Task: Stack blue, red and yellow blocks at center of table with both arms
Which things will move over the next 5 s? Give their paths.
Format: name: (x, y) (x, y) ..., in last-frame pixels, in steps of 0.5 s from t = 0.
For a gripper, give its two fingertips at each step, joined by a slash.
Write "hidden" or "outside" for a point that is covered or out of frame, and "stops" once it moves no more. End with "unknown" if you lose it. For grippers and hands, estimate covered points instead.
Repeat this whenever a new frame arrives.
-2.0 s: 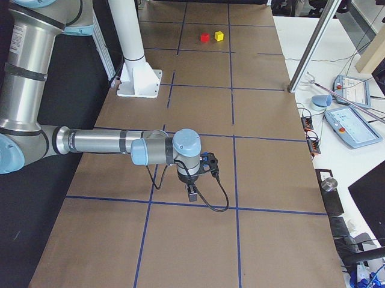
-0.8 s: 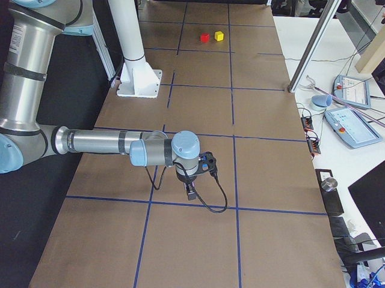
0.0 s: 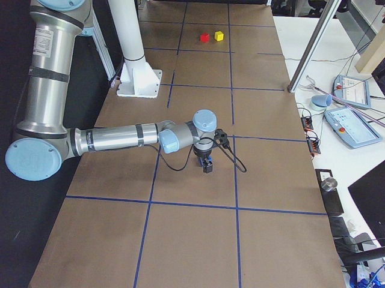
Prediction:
blue block: (205, 160) (205, 160) (205, 160) (206, 151) (207, 139) (209, 127) (207, 103) (204, 84) stops
robot's right gripper: (197, 156)/(205, 172) (203, 148)/(212, 161) (200, 148)/(208, 161) (198, 153)/(206, 166) (201, 152)/(208, 162) (206, 135)/(211, 142) (206, 95)/(207, 102) (206, 80)/(206, 86) stops

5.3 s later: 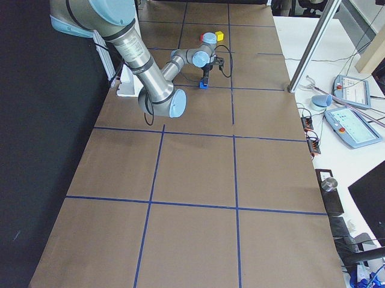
robot's left gripper: outside (208, 4)/(205, 8) (208, 23)/(202, 28) (206, 31)/(200, 35) (207, 35)/(201, 39) (205, 38)/(201, 41) (207, 43)/(205, 46) (204, 62)/(203, 65) (204, 72)/(203, 77) (205, 75)/(204, 80) (205, 76)/(204, 81)
robot's right gripper: (205, 76)/(205, 85) (210, 69)/(209, 80) (204, 73)/(202, 86) (203, 75)/(201, 87) (202, 75)/(201, 88) (202, 76)/(201, 89) (203, 76)/(202, 89) (206, 88)/(206, 101) (208, 95)/(208, 108) stops

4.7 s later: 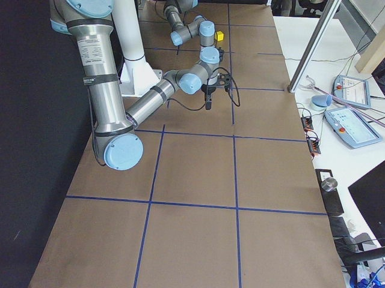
robot's left gripper: (205, 75)/(204, 80) (205, 76)/(203, 81) (204, 76)/(203, 82) (206, 71)/(203, 79) (209, 54)/(206, 61) (217, 34)/(212, 41) (227, 26)/(219, 30) (227, 29)/(220, 33) (224, 30)/(216, 33) stops

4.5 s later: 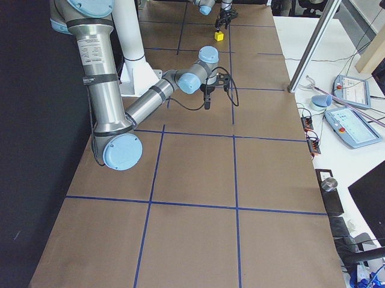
yellow block: (219, 36) (219, 36) (219, 36) (219, 36) (219, 36) (218, 37) (214, 52) hidden hidden hidden hidden
robot's left gripper: (224, 30)/(216, 33) (223, 32)/(215, 35) (221, 34)/(213, 37) (218, 37)/(210, 39) (216, 38)/(211, 40) (218, 39)/(214, 41) (213, 54)/(210, 56) (208, 62)/(206, 66) (203, 65)/(201, 70) (200, 69)/(198, 74) (200, 70)/(199, 75)

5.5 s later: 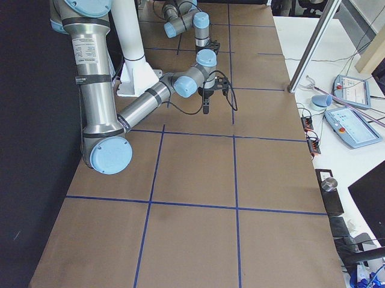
robot's left gripper: (202, 69)/(200, 74) (203, 69)/(201, 74) (204, 70)/(203, 75) (209, 63)/(206, 71) (207, 45)/(204, 51) (207, 18)/(202, 23) outside/(205, 0) outside stops
robot's right gripper: (205, 99)/(206, 113) (205, 99)/(206, 113) (205, 99)/(206, 113) (205, 99)/(206, 113) (206, 105)/(206, 119) (207, 127)/(208, 143) (202, 156)/(204, 175) (190, 169)/(192, 188) (183, 171)/(185, 191) (183, 167)/(185, 187) (189, 166)/(191, 186)

